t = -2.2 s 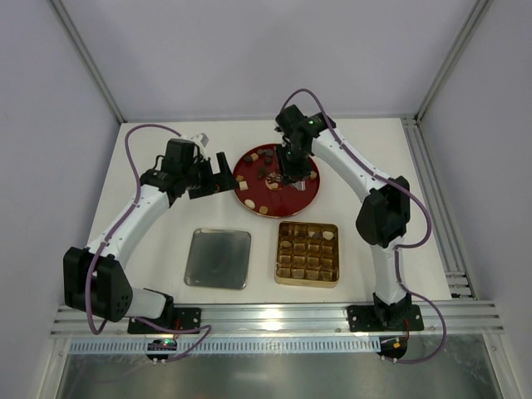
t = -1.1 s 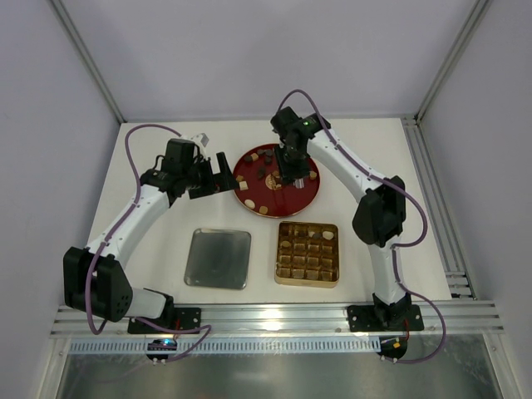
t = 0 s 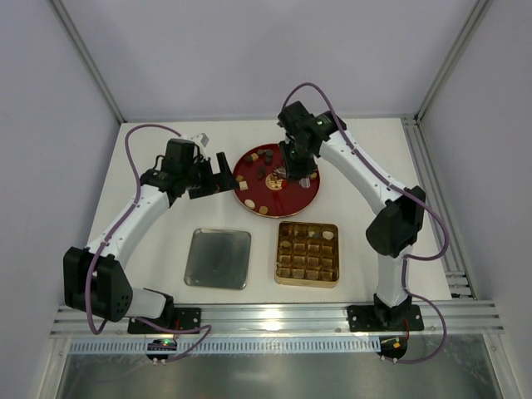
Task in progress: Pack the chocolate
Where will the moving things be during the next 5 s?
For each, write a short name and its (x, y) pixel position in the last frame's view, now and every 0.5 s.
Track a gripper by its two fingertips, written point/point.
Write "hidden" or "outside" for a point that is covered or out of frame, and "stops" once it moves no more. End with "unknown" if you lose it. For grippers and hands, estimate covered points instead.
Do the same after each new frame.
white chocolate square: (278, 173) (293, 191) (297, 222) (299, 241) (298, 239) (299, 241) stops
metal tongs: (293, 178) (314, 201) (321, 236) (322, 252) (322, 251) (321, 251) (321, 251) (329, 230) (347, 186) (357, 164) (355, 171)
robot's right gripper: (289, 182)/(296, 181) (310, 205)/(317, 204) (319, 242)/(326, 240) (320, 257)/(327, 255) (319, 256)/(326, 254) (317, 256)/(327, 253) (316, 256)/(327, 253) (316, 248)/(328, 245) (346, 182)/(358, 185) (353, 165)/(363, 167) (347, 180)/(359, 183)

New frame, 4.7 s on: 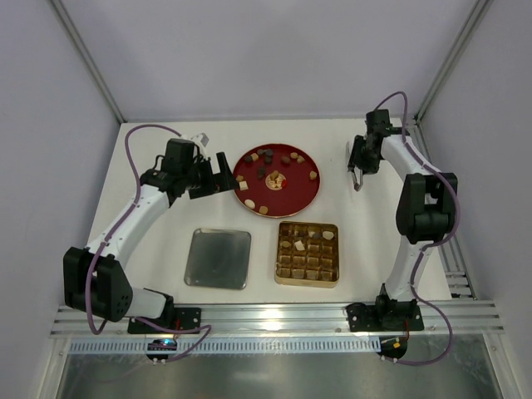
bear-print tin lid: (218, 259) (218, 259) (218, 259) (218, 259) (218, 259) (218, 259) (217, 259) (212, 250) (221, 241) (226, 244) (231, 245)
robot's left gripper: (214, 192)/(238, 186) (214, 194)/(239, 187) (213, 197)/(238, 191) (205, 202)/(232, 196) (216, 232)/(245, 230) (232, 244)/(251, 246) (243, 239)/(253, 240) (247, 234)/(247, 234) (252, 219)/(252, 219) (253, 217)/(254, 217) (258, 215)/(258, 215)
robot's right gripper: (350, 171)/(361, 174) (345, 182)/(360, 186) (342, 181)/(365, 187) (335, 158)/(361, 164) (314, 185)/(340, 186) (310, 214)/(336, 213) (307, 229)/(331, 228) (294, 243)/(316, 241) (270, 248)/(291, 247) (254, 244)/(272, 244) (242, 237)/(257, 238)

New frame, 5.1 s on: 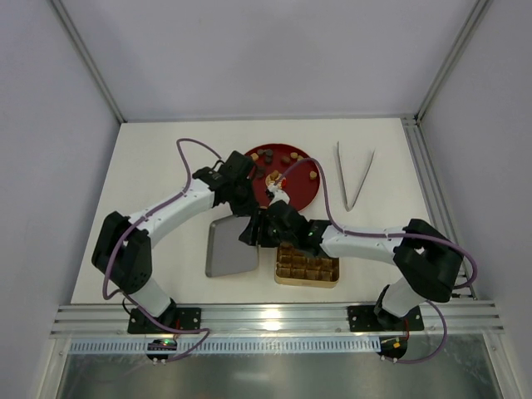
bear-print tin lid: (233, 245) (232, 241) (236, 241) (270, 203) (285, 181) (291, 189) (290, 187) (288, 184) (287, 178) (288, 181) (292, 183)
robot's left gripper: (258, 215)/(259, 214) (257, 211)/(260, 210) (246, 205)/(263, 198) (228, 187)/(251, 188) (268, 208)/(290, 233) (289, 197)/(304, 219) (289, 191)/(298, 204) (293, 192)/(294, 194) (295, 189)/(297, 190) (296, 191)/(298, 193) (286, 174)/(289, 176)
robot's right gripper: (241, 237)/(253, 238) (248, 237)/(249, 237) (251, 238)/(252, 238) (288, 201)/(289, 201) (304, 179)/(306, 180) (309, 186)/(311, 186) (309, 183)/(310, 184) (308, 181)/(310, 182) (304, 178)/(317, 185) (323, 143)/(347, 155) (352, 149)/(379, 162)

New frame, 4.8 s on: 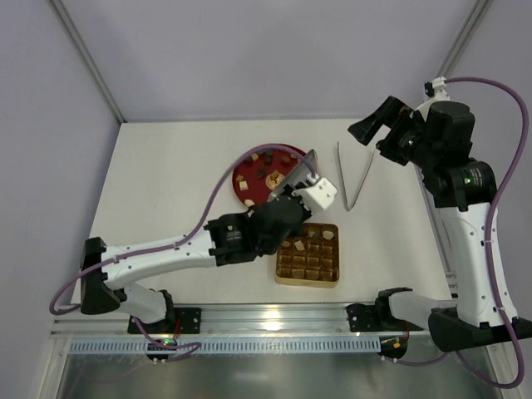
bear-print tin lid: (293, 180) (290, 188) (299, 210) (306, 229) (304, 238) (302, 245) (300, 248) (298, 248) (298, 248) (294, 248) (289, 248)
gold compartment tin: (307, 254) (307, 254) (307, 254) (307, 254) (307, 254) (307, 254) (307, 254) (306, 255) (304, 255) (300, 255) (294, 254)
robot's left gripper: (298, 190)/(300, 192) (284, 179)/(285, 178) (295, 201)/(296, 199) (297, 219)/(297, 218) (297, 229)/(298, 229) (295, 235)/(295, 234) (286, 241)/(291, 237) (284, 243)/(292, 237) (282, 243)/(291, 237) (276, 243)/(287, 237) (272, 241)/(284, 234)
robot's right gripper: (351, 128)/(377, 142) (349, 193)/(375, 206) (347, 211)/(371, 223) (346, 214)/(368, 227) (342, 219)/(364, 232) (336, 224)/(357, 236) (333, 225)/(354, 236) (330, 228)/(351, 239) (324, 230)/(344, 240) (320, 231)/(341, 241) (318, 235)/(339, 244)

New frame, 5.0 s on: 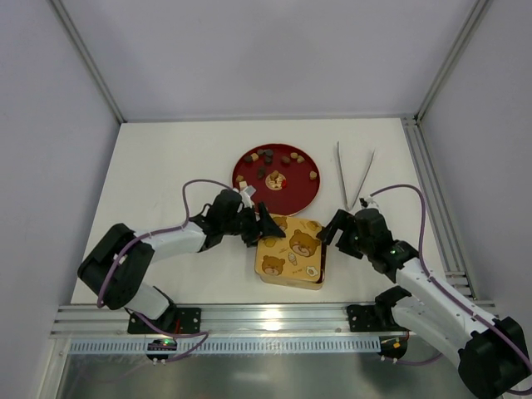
bear-print tin lid: (288, 248) (283, 246) (283, 246) (283, 246) (281, 246) (277, 245) (276, 245) (276, 246) stops
gold compartment tin: (293, 254) (288, 253) (288, 253) (287, 253) (285, 253) stops
robot's left gripper: (272, 241)/(284, 234) (267, 239)/(280, 232) (263, 236)/(275, 229) (260, 235)/(271, 229) (257, 237)/(267, 230) (253, 236)/(263, 230) (248, 233)/(257, 227) (247, 237)/(255, 231) (246, 239)/(253, 235) (249, 239)/(256, 235) (251, 237)/(258, 233)
robot's right gripper: (318, 235)/(339, 244) (317, 235)/(337, 244) (316, 236)/(336, 244) (313, 236)/(334, 244) (311, 237)/(331, 245) (310, 237)/(330, 245) (308, 236)/(328, 245) (306, 237)/(326, 245) (301, 241)/(321, 248) stops

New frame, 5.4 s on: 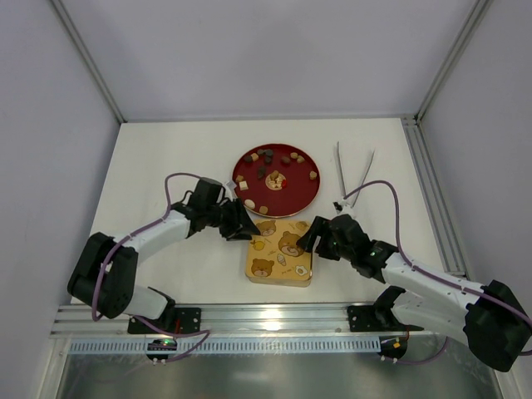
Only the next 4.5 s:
robot's left gripper: (252, 237)/(259, 233) (251, 238)/(260, 233) (245, 237)/(255, 232) (243, 243)/(253, 239) (248, 243)/(257, 239) (251, 242)/(260, 238) (251, 243)/(259, 239) (249, 249)/(257, 244) stops
robot's right gripper: (298, 242)/(316, 247) (299, 242)/(315, 247) (299, 242)/(315, 247) (299, 242)/(315, 247) (297, 241)/(313, 246) (298, 241)/(313, 246) (298, 243)/(313, 247) (297, 242)/(312, 246) (294, 235)/(308, 238) (295, 235)/(309, 238)

